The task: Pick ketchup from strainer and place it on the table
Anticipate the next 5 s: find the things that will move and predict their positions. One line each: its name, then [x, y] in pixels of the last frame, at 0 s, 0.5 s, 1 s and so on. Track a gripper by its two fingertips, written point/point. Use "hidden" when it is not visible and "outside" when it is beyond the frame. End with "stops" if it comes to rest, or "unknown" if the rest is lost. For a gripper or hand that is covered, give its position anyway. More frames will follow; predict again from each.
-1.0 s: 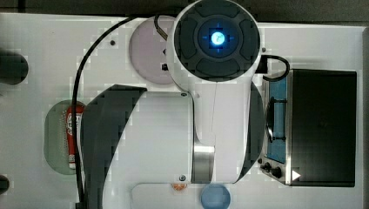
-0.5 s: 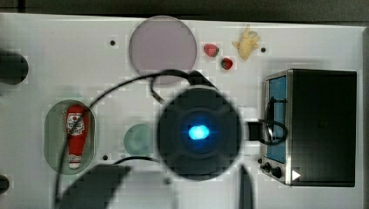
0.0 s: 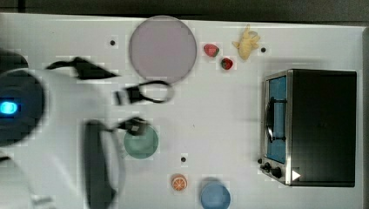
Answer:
gripper: [133, 122]/[99, 106] [76, 134]/[42, 130] [62, 131]/[31, 131] [76, 141]/[48, 140] [88, 144]/[63, 141] [81, 138]/[63, 137] [83, 141]/[65, 140] [75, 122]/[52, 117] [141, 94]/[121, 85] [215, 114]/[199, 101] [210, 126]/[197, 115]

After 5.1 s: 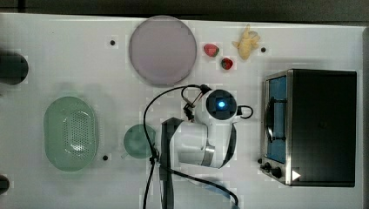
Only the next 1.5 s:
gripper: [207, 129]/[192, 118] [203, 132]/[184, 119] [216, 104]/[190, 86] [222, 108]/[192, 79]

